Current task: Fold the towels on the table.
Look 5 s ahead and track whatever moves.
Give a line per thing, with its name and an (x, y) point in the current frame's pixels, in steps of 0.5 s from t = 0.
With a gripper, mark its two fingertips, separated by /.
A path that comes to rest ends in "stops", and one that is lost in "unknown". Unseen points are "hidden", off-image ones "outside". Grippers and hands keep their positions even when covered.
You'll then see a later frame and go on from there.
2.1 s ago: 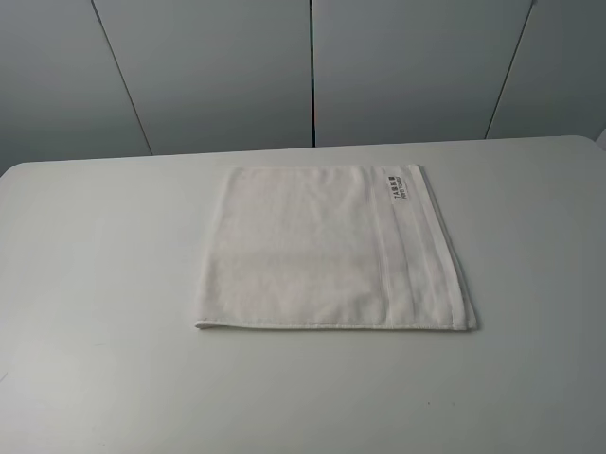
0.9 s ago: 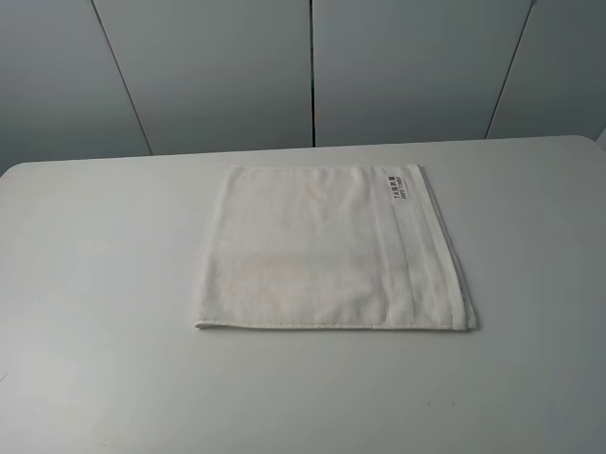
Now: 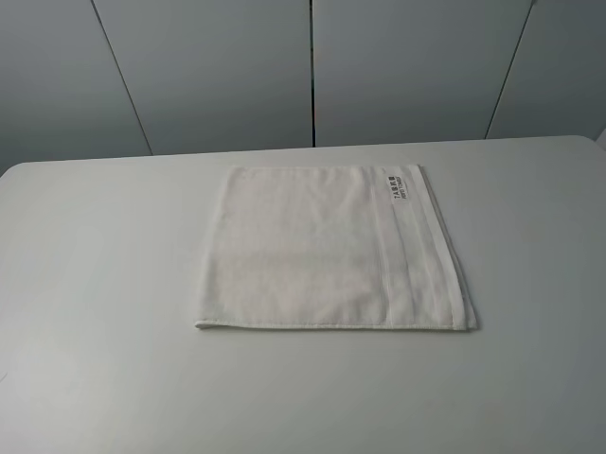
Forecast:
left gripper: outside outside outside outside outside (6, 176)/(0, 172) (120, 229)/(112, 212) (147, 264)/(143, 235) (173, 300)/(173, 258) (187, 316)/(189, 268) (192, 319)/(195, 271)
right gripper: outside outside outside outside outside (532, 232)/(540, 213) (495, 269)/(516, 232) (477, 301)/(486, 257) (458, 332)/(457, 281) (450, 346)/(444, 292) (450, 347)/(443, 293)

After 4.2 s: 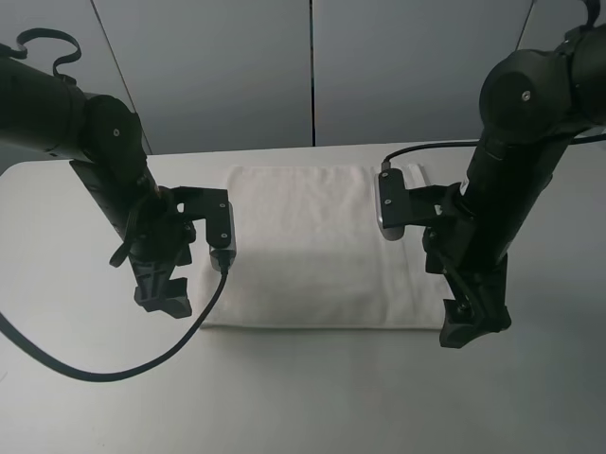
left gripper: (184, 314)/(186, 267) (189, 317)/(191, 269) (194, 320)/(197, 272) (200, 323)/(202, 274) (207, 330)/(211, 280) (206, 339)/(211, 287) (203, 346)/(209, 292) stops
right gripper: (451, 345)/(445, 291) (450, 346)/(444, 293) (449, 348)/(443, 294) (449, 349)/(441, 295) (447, 345)/(439, 292) (443, 342)/(436, 289) (446, 343)/(439, 290) (454, 344)/(446, 291) (456, 353)/(448, 298) (455, 363)/(447, 306) (454, 362)/(447, 305)

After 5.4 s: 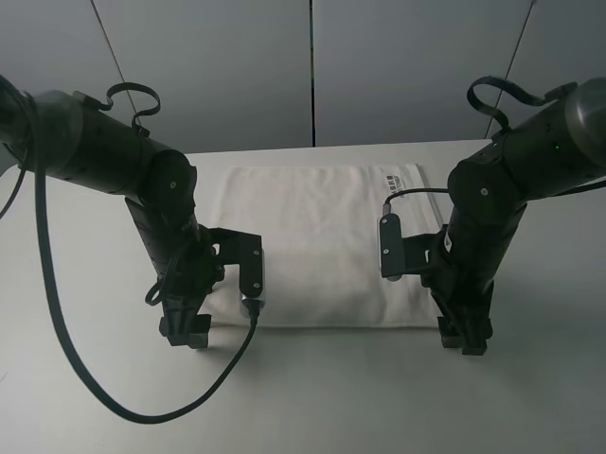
white towel: (329, 243) (330, 246) (329, 247) (331, 252) (333, 265) (331, 272) (328, 263) (327, 252) (326, 244) (325, 237) (324, 230)
left gripper: (200, 347)/(206, 293) (200, 347)/(206, 293) (202, 327)/(205, 302) (203, 319)/(205, 310) (201, 323)/(203, 313) (191, 316)/(195, 304) (188, 289)/(191, 278) (188, 247)/(191, 238) (190, 218)/(193, 209) (194, 199)/(197, 191) (198, 182)/(199, 175)
right gripper: (452, 346)/(447, 308) (443, 319)/(442, 310) (443, 317)/(442, 310) (447, 326)/(445, 318) (455, 347)/(453, 336) (461, 355)/(458, 343) (463, 329)/(460, 317) (454, 284)/(452, 273) (441, 250)/(441, 240) (430, 224)/(431, 215) (420, 201)/(422, 193)

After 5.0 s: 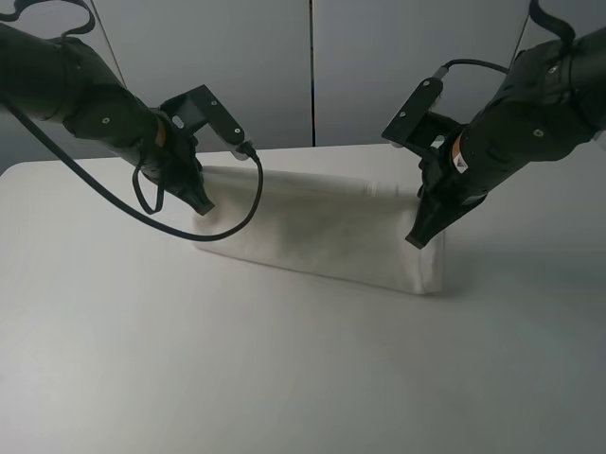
left gripper: (198, 182)/(200, 174) (197, 186)/(191, 183) (197, 191)/(182, 192) (194, 175)/(168, 169) (208, 175)/(169, 166) (223, 195)/(180, 186) (225, 208)/(184, 198) (224, 214)/(184, 205) stops
right gripper: (420, 201)/(421, 192) (417, 210)/(434, 201) (414, 220)/(446, 210) (424, 220)/(485, 210) (430, 227)/(507, 224) (420, 247)/(496, 253) (407, 259)/(480, 269) (398, 259)/(467, 274) (393, 253)/(460, 270) (387, 250)/(453, 266) (392, 252)/(433, 259)

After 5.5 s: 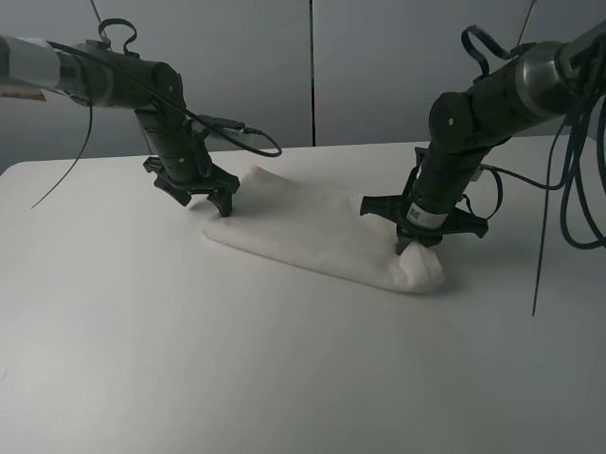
white towel: (326, 233) (327, 231) (322, 226) (305, 218) (282, 202) (275, 202) (275, 208) (276, 209) (281, 215) (284, 220) (282, 222)
left gripper: (226, 217)/(186, 206) (226, 218)/(185, 207) (225, 219)/(185, 209) (225, 219)/(185, 209) (225, 219)/(185, 208) (226, 220)/(187, 208) (227, 220)/(190, 209) (226, 217)/(188, 205) (194, 182)/(154, 170) (172, 160)/(131, 149) (170, 164)/(127, 152)
right gripper: (399, 253)/(411, 253) (402, 247)/(415, 247) (393, 228)/(404, 229) (351, 192)/(361, 196) (303, 143)/(311, 152) (283, 137)/(291, 148) (276, 150)/(285, 161) (275, 149)/(286, 161) (260, 128)/(293, 163) (247, 117)/(295, 164) (239, 127)/(292, 168)

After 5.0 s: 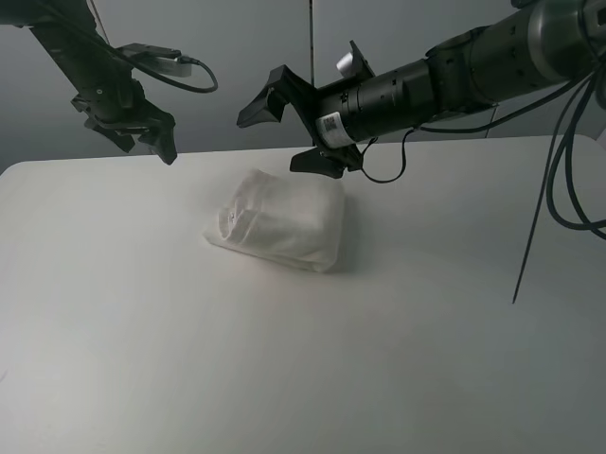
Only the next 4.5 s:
left gripper: (170, 164)/(128, 151) (155, 145)/(111, 131) outside outside outside outside outside outside outside outside
right gripper: (238, 123)/(290, 166) (280, 139)/(341, 141) (383, 156)/(428, 155) (486, 172)/(516, 170) (589, 189)/(604, 184) outside outside outside outside outside

